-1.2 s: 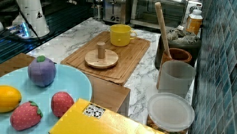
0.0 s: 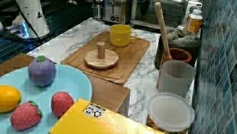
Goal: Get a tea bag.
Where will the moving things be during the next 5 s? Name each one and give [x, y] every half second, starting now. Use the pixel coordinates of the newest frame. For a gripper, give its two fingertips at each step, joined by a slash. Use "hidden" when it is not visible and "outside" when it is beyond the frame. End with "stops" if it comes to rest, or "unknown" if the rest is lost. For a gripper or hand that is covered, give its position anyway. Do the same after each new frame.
black robot gripper: outside [149, 11]/[165, 5] [155, 15]/[171, 9] [163, 20]/[179, 14] [171, 26]/[186, 18] [175, 27]/[187, 21] [177, 26]/[184, 22] [178, 25]/[181, 24] outside outside outside

